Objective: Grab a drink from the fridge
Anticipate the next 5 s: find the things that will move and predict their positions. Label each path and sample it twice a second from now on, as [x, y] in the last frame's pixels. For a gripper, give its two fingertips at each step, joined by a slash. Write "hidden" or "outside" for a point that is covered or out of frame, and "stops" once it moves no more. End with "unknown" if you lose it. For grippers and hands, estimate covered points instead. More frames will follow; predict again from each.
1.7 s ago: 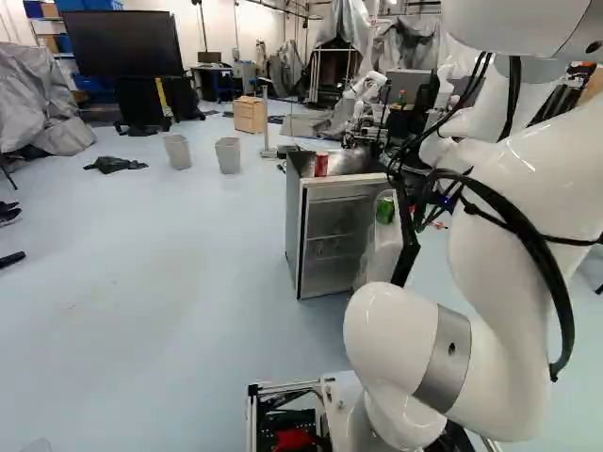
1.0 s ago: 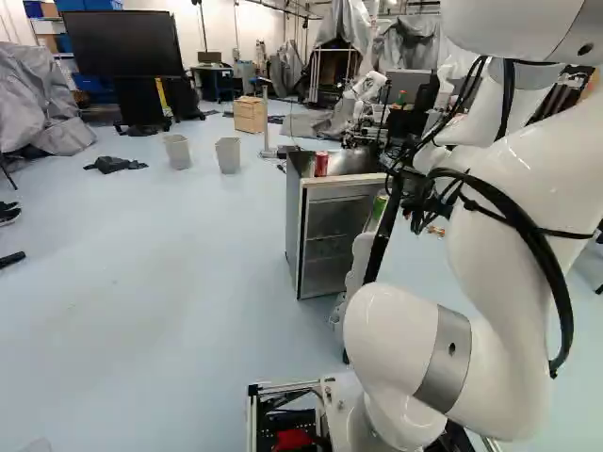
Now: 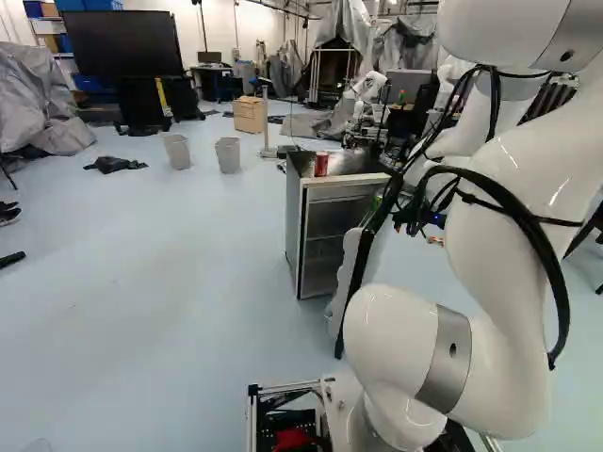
black mini fridge door: [365, 262] [364, 262] [363, 261] [361, 261] [358, 260] [354, 258] [352, 257] [350, 254] [348, 251] [346, 249] [345, 246]
robot's right gripper: [399, 231]/[440, 244] [391, 232]/[432, 244] [388, 232]/[429, 244] [384, 231]/[424, 241] [378, 228]/[418, 237] [374, 222]/[412, 230] [369, 217]/[406, 224] [362, 214]/[398, 220] [356, 212]/[391, 216] [349, 210]/[384, 214] [344, 208]/[377, 211]

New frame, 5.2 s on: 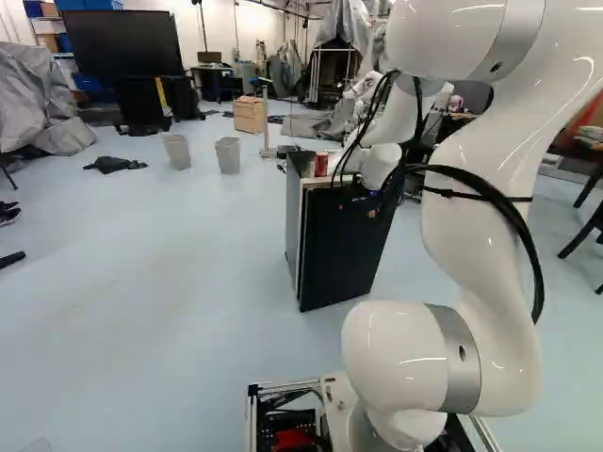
robot's right gripper: [341, 207]/[375, 210] [336, 206]/[369, 208] [331, 204]/[364, 206] [330, 204]/[362, 205] [330, 203]/[362, 205] [331, 203]/[363, 204] [333, 208]/[367, 210] [331, 199]/[366, 199] [322, 181]/[357, 180] [313, 162]/[348, 160] [310, 155]/[346, 154]

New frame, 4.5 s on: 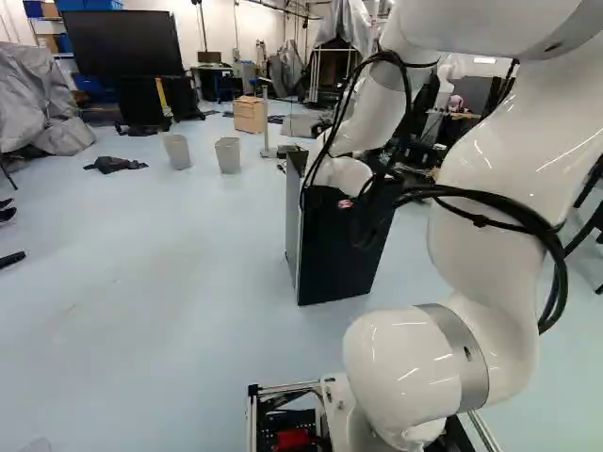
robot's right gripper: [313, 162]/[348, 160] [310, 155]/[346, 154] [304, 160]/[338, 160] [306, 165]/[338, 164] [306, 162]/[337, 162] [315, 161]/[327, 161] [316, 153]/[328, 153] [316, 147]/[329, 147] [317, 147]/[329, 147] [317, 150]/[330, 150] [319, 156]/[332, 156]

